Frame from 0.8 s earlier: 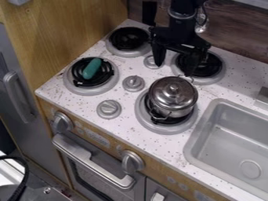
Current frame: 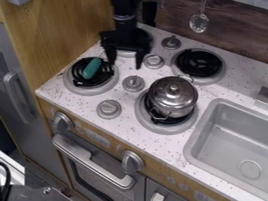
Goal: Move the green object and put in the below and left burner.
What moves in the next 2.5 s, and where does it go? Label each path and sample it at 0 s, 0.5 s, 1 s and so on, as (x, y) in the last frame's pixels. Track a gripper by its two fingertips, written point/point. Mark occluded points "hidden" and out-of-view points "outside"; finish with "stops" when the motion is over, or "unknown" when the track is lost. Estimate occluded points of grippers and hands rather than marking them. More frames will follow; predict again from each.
green toy cucumber: (92, 68) (92, 68) (92, 68) (94, 68) (105, 73) (127, 85)
black robot gripper: (112, 64)/(138, 69) (77, 66)/(101, 68) (75, 81)/(98, 83) (83, 79)/(101, 81) (96, 83)/(111, 85) (117, 95)/(131, 97)

